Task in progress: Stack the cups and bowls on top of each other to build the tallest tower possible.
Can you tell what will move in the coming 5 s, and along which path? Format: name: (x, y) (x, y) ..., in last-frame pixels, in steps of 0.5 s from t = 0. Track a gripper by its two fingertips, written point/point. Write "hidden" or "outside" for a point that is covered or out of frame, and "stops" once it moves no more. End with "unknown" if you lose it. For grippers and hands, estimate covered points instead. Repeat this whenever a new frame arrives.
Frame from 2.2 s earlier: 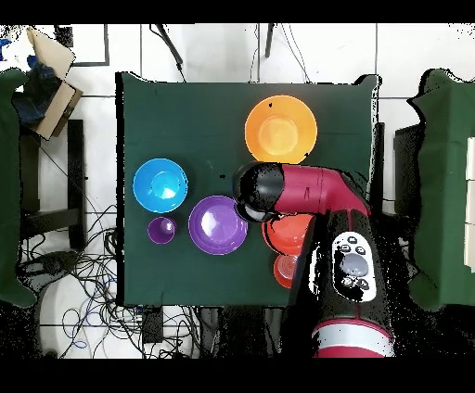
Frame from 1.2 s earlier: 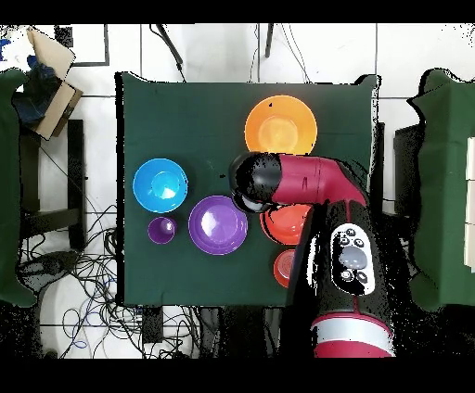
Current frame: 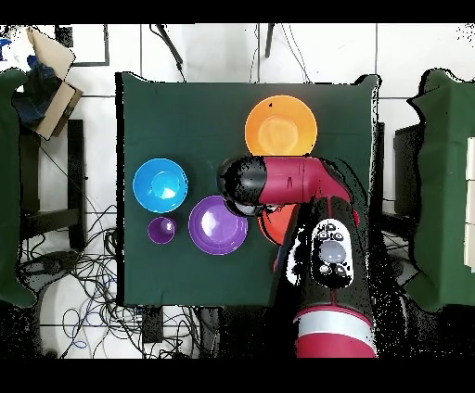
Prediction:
red bowl: (286, 217) (292, 220) (292, 221) (292, 221) (291, 221) (290, 220) (291, 220) (293, 221) (294, 223) (292, 225) (289, 227)
gripper: (267, 198)/(267, 198) (272, 200)/(272, 200) (272, 200)/(272, 200) (272, 201)/(272, 201) (270, 200)/(270, 200) (272, 198)/(272, 198) (273, 198)/(273, 198) (266, 193)/(279, 201) (263, 200)/(276, 208) (263, 204)/(275, 211) (273, 205)/(273, 205)

